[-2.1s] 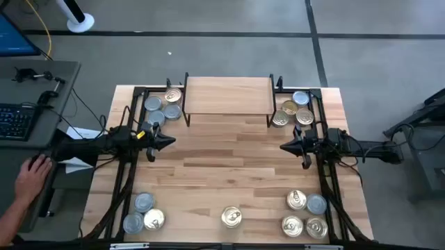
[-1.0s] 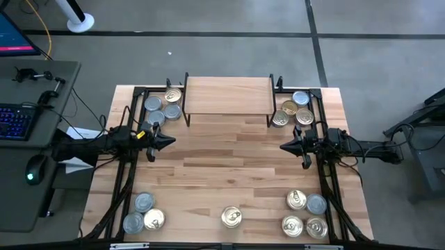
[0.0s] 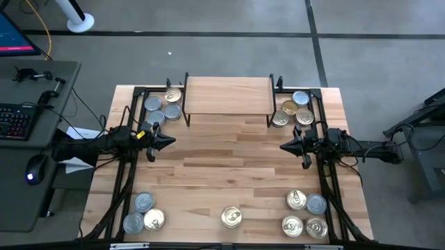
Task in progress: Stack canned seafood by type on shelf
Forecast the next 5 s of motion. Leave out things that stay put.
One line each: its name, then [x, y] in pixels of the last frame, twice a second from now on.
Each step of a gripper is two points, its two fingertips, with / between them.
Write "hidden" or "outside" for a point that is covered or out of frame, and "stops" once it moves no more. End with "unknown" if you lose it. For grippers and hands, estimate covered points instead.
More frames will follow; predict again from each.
silver-lidded can with purple label: [232, 217] [232, 217] [232, 217] [232, 217] [232, 217] [232, 217] [228, 210] [212, 181] [209, 176] stops
robot's left gripper: [176, 140]/[176, 140] [176, 139]/[176, 139] [179, 124]/[179, 124] [213, 143]/[213, 143] [203, 160]/[203, 160] [192, 191]/[192, 191] [193, 189]/[193, 189] [197, 181]/[197, 181] [198, 174]/[198, 174] stops
robot's right gripper: [279, 147]/[279, 147] [279, 147]/[279, 147] [279, 147]/[279, 147] [296, 120]/[296, 120] [256, 166]/[256, 166] [236, 219]/[236, 219] [233, 210]/[233, 210] [213, 173]/[213, 173] [240, 173]/[240, 173] [230, 175]/[230, 175] [216, 179]/[216, 179]

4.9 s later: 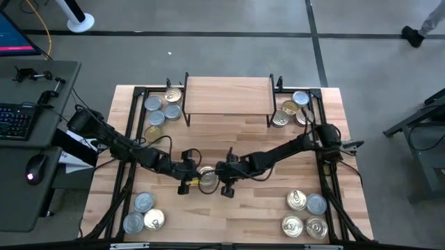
silver-lidded can with purple label: [207, 176] [206, 176] [205, 176] [204, 177] [202, 176] [201, 177] [202, 179] [203, 184] stops
robot's left gripper: [200, 176]/[200, 176] [196, 175]/[196, 175] [186, 170]/[186, 170] [178, 172]/[178, 172] [180, 175]/[180, 175] [182, 174]/[182, 174] [178, 170]/[178, 170] [181, 174]/[181, 174] [187, 190]/[187, 190] [179, 202]/[179, 202] [181, 207]/[181, 207]
robot's right gripper: [218, 179]/[218, 179] [207, 179]/[207, 179] [202, 174]/[202, 174] [207, 177]/[203, 168] [208, 176]/[200, 165] [207, 176]/[199, 166] [208, 179]/[200, 170] [213, 186]/[207, 176] [229, 193]/[225, 182] [213, 189]/[206, 178] [209, 184]/[199, 176]

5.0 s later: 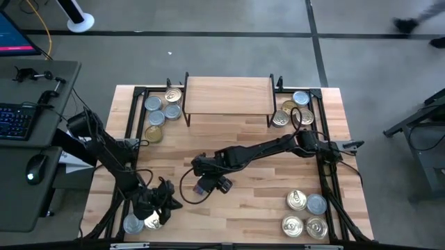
silver-lidded can with purple label: [202, 185] [199, 185] [198, 186] [203, 176] [227, 147] [255, 113] [259, 90] stops
red and black portable power station: hidden [427, 1] hidden [341, 1] [313, 4] [278, 6] [271, 19] [274, 31] [277, 35] [274, 35] [278, 38]
robot's left gripper: [181, 207]/[181, 207] [181, 209]/[181, 209] [180, 210]/[180, 210] [182, 193]/[182, 193] [187, 175]/[187, 175] [205, 139]/[205, 139] [207, 124]/[207, 124] [197, 120]/[197, 120] [190, 114]/[190, 114] [191, 116]/[191, 116] [194, 115]/[194, 115]
robot's right gripper: [209, 184]/[200, 175] [207, 187]/[198, 178] [206, 190]/[200, 181] [207, 183]/[204, 175] [251, 173]/[252, 165] [258, 116]/[261, 108] [264, 94]/[265, 86] [261, 95]/[262, 88] [259, 105]/[262, 92] [269, 114]/[275, 104] [288, 127]/[289, 127]

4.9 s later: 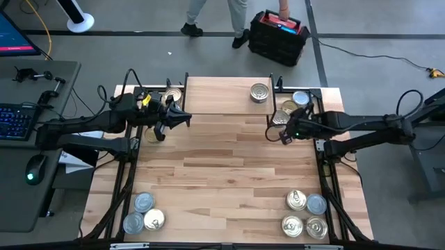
gold-lidded can: [154, 134] [154, 134] [154, 134] hidden hidden hidden [205, 158] [213, 165] stops
robot's left gripper: [192, 116]/[192, 116] [197, 117]/[197, 117] [197, 117]/[197, 117] [182, 142]/[182, 142] [160, 133]/[160, 133] [167, 137]/[167, 137] [213, 162]/[213, 162] [205, 167]/[205, 167] [203, 161]/[203, 161] [207, 165]/[207, 165] [203, 165]/[203, 165]
robot's right gripper: [289, 128]/[290, 127] [285, 120]/[285, 120] [287, 117]/[287, 117] [282, 115]/[282, 115] [280, 111]/[280, 111] [275, 125]/[275, 125] [265, 155]/[265, 155] [246, 177]/[246, 177] [229, 169]/[229, 169] [226, 163]/[226, 163] [214, 167]/[214, 167]

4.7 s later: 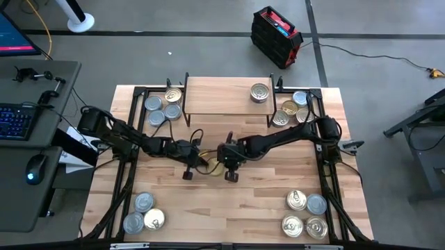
gold-lidded can: [216, 166] [217, 164] [219, 161] [220, 159] [220, 161] [232, 152] [234, 110] [232, 97] [236, 98] stops
robot's left gripper: [206, 166]/[206, 166] [200, 164]/[200, 164] [197, 157]/[197, 157] [198, 162]/[198, 162] [193, 152]/[193, 152] [176, 130]/[176, 130] stops
robot's right gripper: [225, 167]/[225, 167] [213, 162]/[213, 162] [222, 158]/[222, 153] [226, 163]/[221, 151] [219, 161]/[217, 157] [237, 152]/[237, 146] [238, 103]/[241, 104] [238, 100]/[240, 103] [240, 97]/[243, 103] [237, 95]/[242, 104] [240, 92]/[247, 100]

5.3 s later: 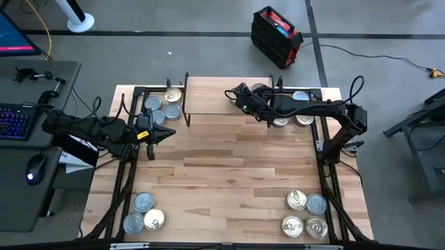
robot's left gripper: [176, 132]/[176, 132] [176, 132]/[176, 132] [176, 132]/[176, 132] [176, 132]/[176, 132] [177, 135]/[177, 135] [194, 144]/[194, 144] [217, 179]/[217, 179] [194, 136]/[194, 136] [173, 149]/[173, 149] [172, 154]/[172, 154] [176, 142]/[176, 142]
robot's right gripper: [240, 93]/[247, 102] [236, 99]/[244, 107] [227, 100]/[234, 108] [231, 93]/[238, 101] [234, 122]/[244, 122] [285, 194]/[291, 190] [298, 195]/[298, 195] [283, 189]/[283, 189] [270, 178]/[270, 178] [274, 164]/[274, 164] [291, 117]/[291, 117]

